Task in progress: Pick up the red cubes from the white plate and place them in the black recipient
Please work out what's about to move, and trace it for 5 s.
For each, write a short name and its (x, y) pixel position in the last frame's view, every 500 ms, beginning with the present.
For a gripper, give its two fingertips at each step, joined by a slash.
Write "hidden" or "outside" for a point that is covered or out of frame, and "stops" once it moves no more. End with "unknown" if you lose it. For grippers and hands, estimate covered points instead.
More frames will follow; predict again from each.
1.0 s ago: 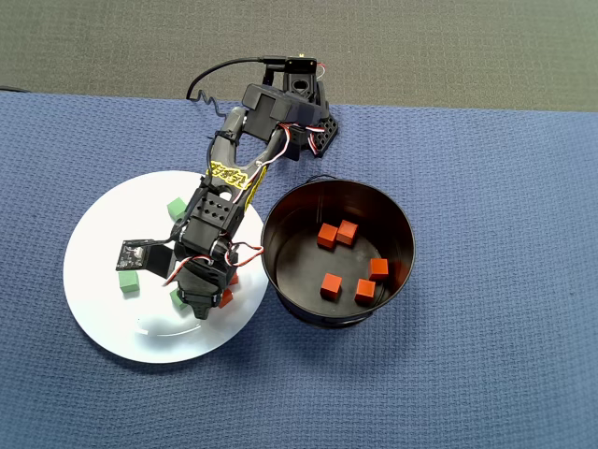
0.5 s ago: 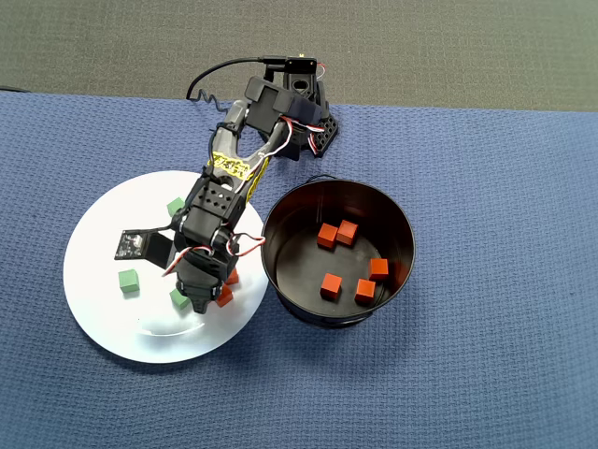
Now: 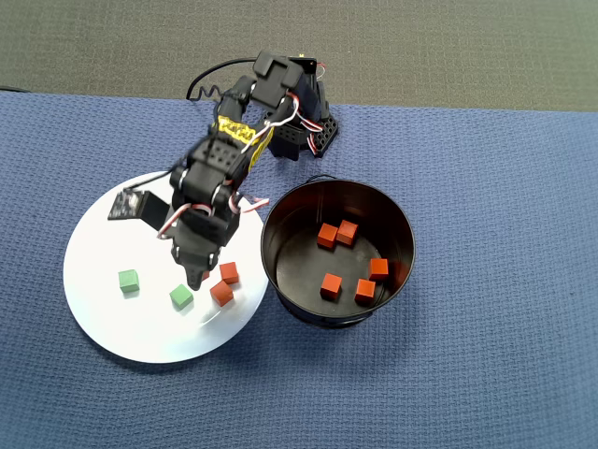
red cube: (200, 272) (278, 251) (295, 262) (296, 278) stops
red cube: (221, 294) (221, 294) (221, 294) (221, 294) (221, 294) (221, 294) (221, 294) (221, 294) (251, 278) (289, 259) (326, 243)
red cube: (331, 285) (331, 285) (325, 289) (319, 292) stops
red cube: (364, 291) (364, 291) (368, 284) (372, 277) stops
gripper: (203, 269)/(201, 277) (274, 249)/(275, 257) (338, 244)/(357, 274) (237, 253)/(251, 283) (189, 260)/(210, 285) (190, 275)/(210, 301) (209, 287)/(228, 310) (214, 292)/(230, 312) (215, 294)/(217, 297) (239, 262)/(240, 265) (326, 243)/(337, 253)

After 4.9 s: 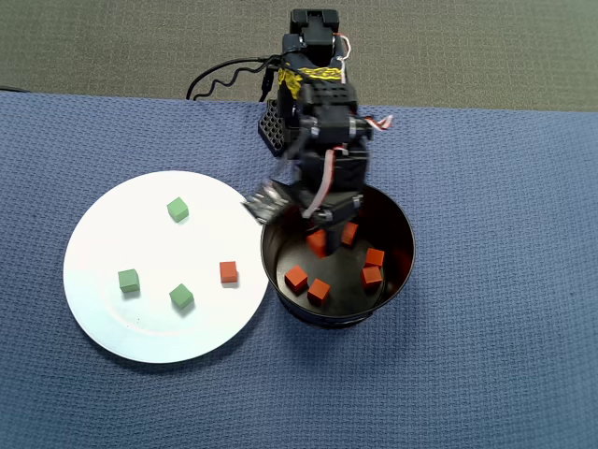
red cube: (319, 243) (355, 242) (363, 242) stops
red cube: (228, 272) (228, 272) (228, 272) (228, 272) (226, 271) (225, 269) (257, 265) (311, 258) (353, 254) stops
red cube: (319, 292) (319, 292) (319, 292) (319, 292) (319, 292) (319, 292) (315, 294) (310, 297) (306, 300) stops
gripper: (314, 244)/(317, 247) (274, 254)/(288, 286) (191, 249)/(183, 276) (215, 256)/(214, 281) (230, 261)/(234, 282) (231, 263)/(232, 265) (209, 244)/(209, 247) (287, 236)/(287, 239) (311, 234)/(321, 256) (236, 230)/(235, 234) (232, 220)/(232, 220)

